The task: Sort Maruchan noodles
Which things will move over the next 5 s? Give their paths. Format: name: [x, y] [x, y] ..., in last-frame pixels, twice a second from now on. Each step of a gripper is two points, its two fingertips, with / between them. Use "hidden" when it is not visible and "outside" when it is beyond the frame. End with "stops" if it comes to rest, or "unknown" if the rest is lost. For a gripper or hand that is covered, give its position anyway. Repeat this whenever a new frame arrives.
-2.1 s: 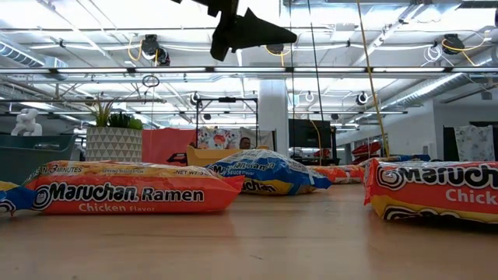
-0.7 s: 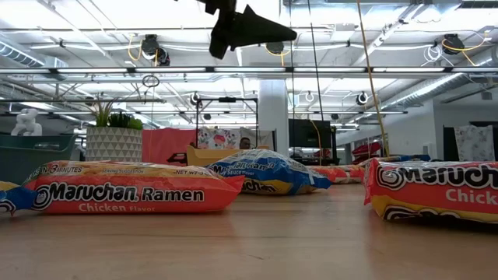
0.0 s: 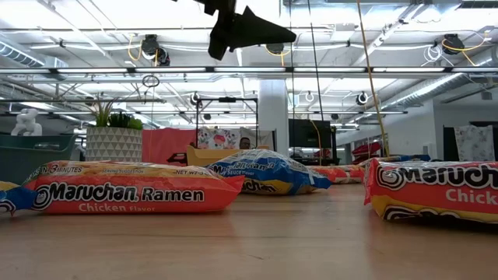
robot's left gripper: [295, 36]/outside [296, 34]/outside [296, 28]/outside [297, 19]/outside [297, 20]/outside [291, 50]/outside [266, 107]/[284, 75] [253, 120]/[270, 93] [250, 119]/[268, 93] [249, 115]/[264, 89] [246, 113]/[262, 84]
robot's right gripper: outside outside outside outside outside outside [405, 71]/[394, 67] [384, 141]/[373, 136] [369, 155]/[360, 150] [383, 157]/[372, 152] [381, 158]/[368, 154]

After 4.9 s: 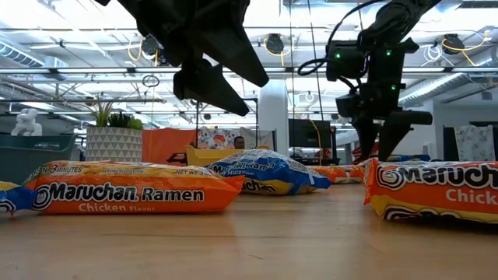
blue soy sauce ramen packet: [395, 169] [398, 170] [398, 170] [380, 166] [334, 164] [337, 166] [338, 166] [339, 163] [299, 135] [233, 87] [164, 52]
orange chicken ramen packet: [337, 174] [337, 174] [335, 174] [329, 174] hidden hidden hidden hidden [317, 175] stops
robot's left gripper: [246, 113]/[262, 84] [248, 111]/[264, 82] [254, 109]/[273, 86] [266, 94]/[288, 73] [279, 121]/[301, 111] [284, 144]/[304, 136] [292, 159]/[306, 158] [299, 151]/[299, 151] [271, 105]/[271, 105] [219, 41]/[220, 41] [149, 23]/[150, 23]
robot's right gripper: [380, 157]/[367, 153] [392, 169]/[382, 165] [383, 167]/[383, 167] [353, 157]/[353, 157] [316, 104]/[314, 107] [347, 70]/[341, 77] [357, 52]/[352, 59] [353, 50]/[349, 58] [358, 83]/[354, 87] [353, 72]/[349, 78] [352, 71]/[348, 76]

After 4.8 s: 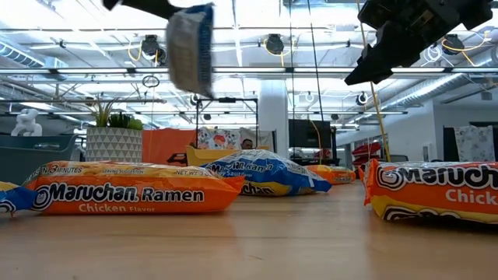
blue soy sauce ramen packet: [191, 51] [124, 55] [61, 76] [47, 80] [29, 93] hidden hidden hidden hidden hidden hidden
robot's left gripper: [176, 20]/[176, 19] [114, 18]/[114, 18] [59, 34]/[59, 33] [40, 34]/[40, 34] [17, 43]/[17, 43] outside [23, 61]/[23, 60] outside outside outside outside
robot's right gripper: [352, 71]/[348, 76] [352, 71]/[348, 76] [352, 71]/[349, 77] [352, 72]/[349, 77] [353, 72]/[349, 77] [354, 71]/[350, 76] [356, 69]/[351, 75] [360, 67]/[354, 73] [361, 65]/[356, 72] stops

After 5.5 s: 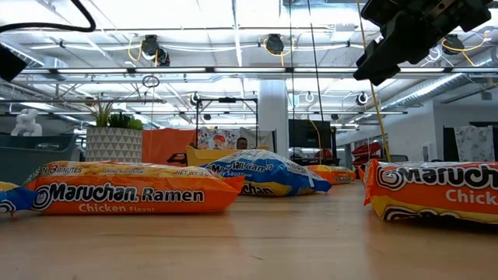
blue soy sauce ramen packet: [264, 173] [264, 173] [264, 173] [264, 173] [264, 173] [264, 173] [262, 173] [258, 170] [258, 150] [277, 125] [300, 100]
robot's left gripper: outside outside outside [58, 113]/[65, 114] [108, 111]/[113, 111] [150, 84]/[153, 78] [142, 76]/[145, 69] [137, 113]/[139, 108] [199, 74]/[201, 65] [230, 69]/[245, 60] [250, 95]/[269, 91]
robot's right gripper: [362, 63]/[356, 70] [361, 61]/[355, 69] [361, 62]/[355, 69] [357, 84]/[345, 97] [344, 149]/[336, 152] [334, 182]/[328, 180] [316, 180]/[312, 179] [312, 174]/[312, 174] [304, 128]/[304, 128] [307, 77]/[307, 78] [321, 61]/[321, 62]

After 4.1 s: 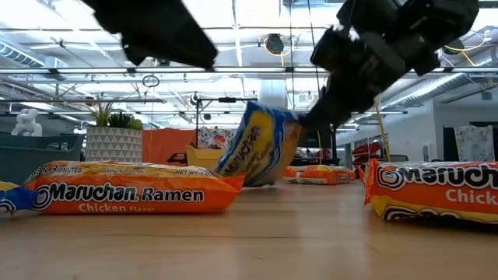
blue soy sauce ramen packet: [258, 145] [281, 120] [304, 95] [328, 68] [350, 40] [342, 34] [299, 32] [257, 30] [199, 23] [96, 10] [51, 47]
robot's left gripper: [212, 66]/[215, 57] [234, 68]/[252, 61] [255, 106]/[274, 102] [292, 107]/[317, 101] [313, 50]/[336, 34] [321, 30]/[343, 2] [328, 24]/[338, 12] [305, 36]/[312, 29] [183, 11]/outside [76, 3]/outside [7, 42]/[6, 30]
robot's right gripper: [304, 118]/[304, 118] [309, 71]/[309, 71] [323, 59]/[323, 59] [338, 12]/[338, 12] outside outside outside outside outside outside outside

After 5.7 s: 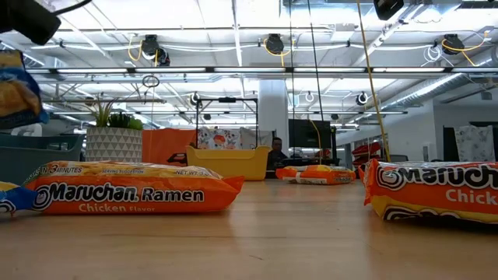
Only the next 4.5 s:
blue soy sauce ramen packet: [5, 91] [6, 109] [6, 122] [6, 122] [8, 127] [11, 131] stops
robot's left gripper: outside outside outside [21, 58]/[23, 43] outside outside outside outside/[3, 111] [119, 71]/[124, 67] [165, 63]/[169, 60]
robot's right gripper: outside outside outside outside outside outside outside outside [359, 26]/[354, 36] [360, 111]/[361, 110]

